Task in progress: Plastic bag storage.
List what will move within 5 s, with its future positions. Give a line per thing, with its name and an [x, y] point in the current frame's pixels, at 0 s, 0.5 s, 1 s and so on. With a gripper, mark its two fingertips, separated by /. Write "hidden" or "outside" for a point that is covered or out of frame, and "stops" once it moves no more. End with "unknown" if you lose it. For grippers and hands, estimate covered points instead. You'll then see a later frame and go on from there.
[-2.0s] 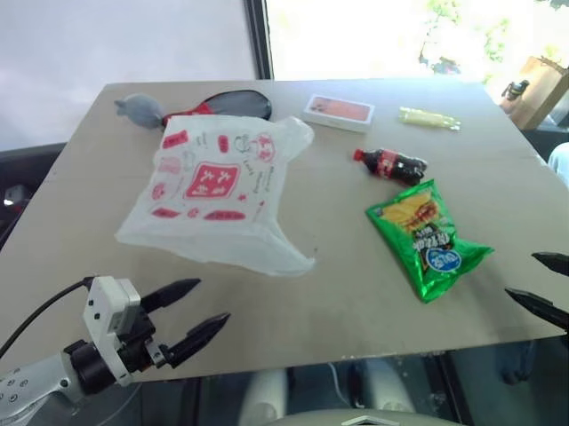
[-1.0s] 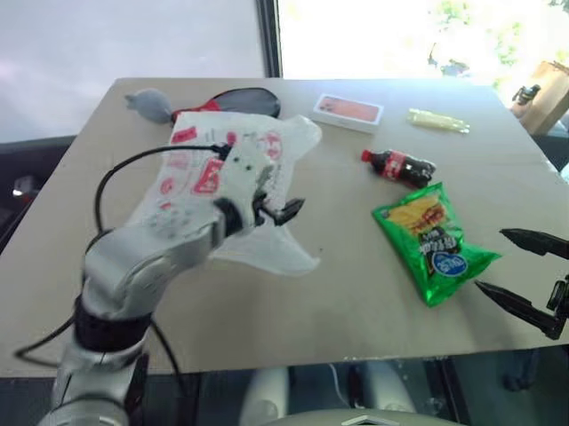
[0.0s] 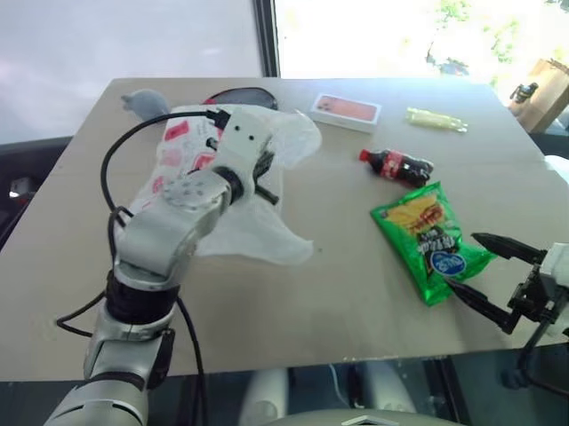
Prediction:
white plastic bag with red print: [222, 184] [234, 184] [230, 180] [226, 179] [223, 181] [220, 179] [225, 176] [233, 174] [271, 169] [280, 167] [291, 165]
small cola bottle: [398, 166] [399, 166] [398, 166] [395, 164] [386, 163] [377, 171] [371, 173] [353, 171] [300, 170] hidden hidden
left gripper: [270, 153]/[274, 156] [270, 149]/[273, 153] [252, 138]/[255, 141] [246, 135]/[250, 137] [241, 136]/[244, 139] [235, 130]/[239, 133] [245, 126]/[248, 130] [251, 124]/[253, 128] [285, 117]/[287, 120] [277, 129]/[280, 132] [281, 135]/[283, 138]
right gripper: [470, 234]/[444, 279] [457, 213]/[425, 250] [454, 185]/[423, 210] [429, 162]/[406, 179] [389, 149]/[376, 168] [378, 153]/[366, 170] [374, 164]/[362, 185] [358, 168]/[347, 190] [307, 163]/[296, 193] [320, 144]/[302, 180] [370, 154]/[345, 188]

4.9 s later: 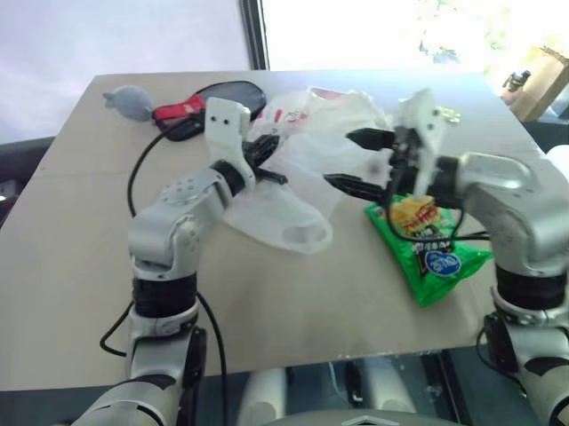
white plastic bag with red print: [289, 165] [297, 166] [297, 168] [295, 168] [296, 171] [296, 174] [296, 178] [295, 182] [299, 182] [292, 180] [289, 180]
green chip bag: [425, 242] [429, 243] [427, 242] [418, 236] [380, 215] [344, 196] [328, 189] [312, 183] [311, 183] [305, 186] [304, 184]
left gripper: [276, 135]/[279, 138] [298, 136]/[300, 138] [301, 135]/[303, 137] [300, 131]/[303, 133] [306, 128]/[309, 130] [310, 127]/[313, 130] [327, 138]/[329, 140] [343, 148]/[346, 151] [356, 146]/[358, 149] [316, 150]/[319, 154] [295, 142]/[304, 148]
right gripper: [345, 135]/[323, 177] [472, 228]/[435, 233] [455, 238]/[433, 243] [432, 243]/[426, 248] [398, 217]/[393, 221] [363, 191]/[359, 195] [370, 176]/[355, 180] [378, 160]/[352, 165] [408, 144]/[372, 148] [398, 146]/[371, 155] [384, 146]/[375, 151]

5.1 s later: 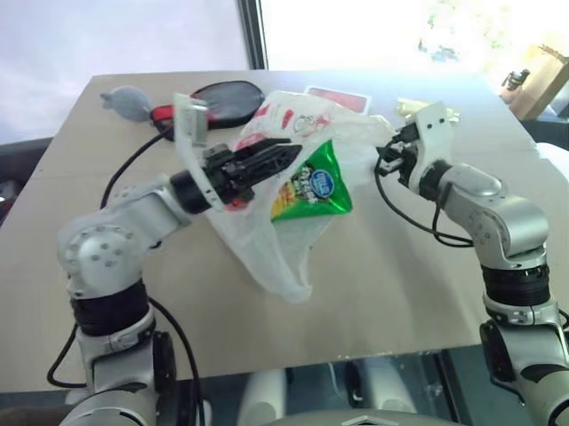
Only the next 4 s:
white plastic bag with red print: [288, 180] [282, 182] [281, 182] [281, 182] [286, 130] [301, 67] [345, 79] [371, 184] [360, 206]
small cola bottle: hidden hidden hidden hidden hidden [326, 110] [351, 110] [357, 168] hidden
green chip bag: [304, 183] [304, 188] [305, 189] [305, 189] [302, 154] [288, 99] [331, 100] [333, 194] [336, 222]
left gripper: [292, 140]/[302, 146] [247, 298]/[250, 311] [285, 276]/[287, 283] [319, 253]/[322, 256] [214, 78]/[219, 81] [175, 0]/[181, 0] [249, 31]/[253, 32] [286, 162]/[288, 165] [286, 220]/[289, 223]
right gripper: [380, 146]/[376, 149] [376, 142]/[373, 145] [374, 145]/[371, 148] [373, 148]/[370, 151] [396, 84]/[391, 86] [462, 0]/[458, 1] [513, 43]/[509, 46] [470, 211]/[466, 214] [464, 267]/[460, 271]

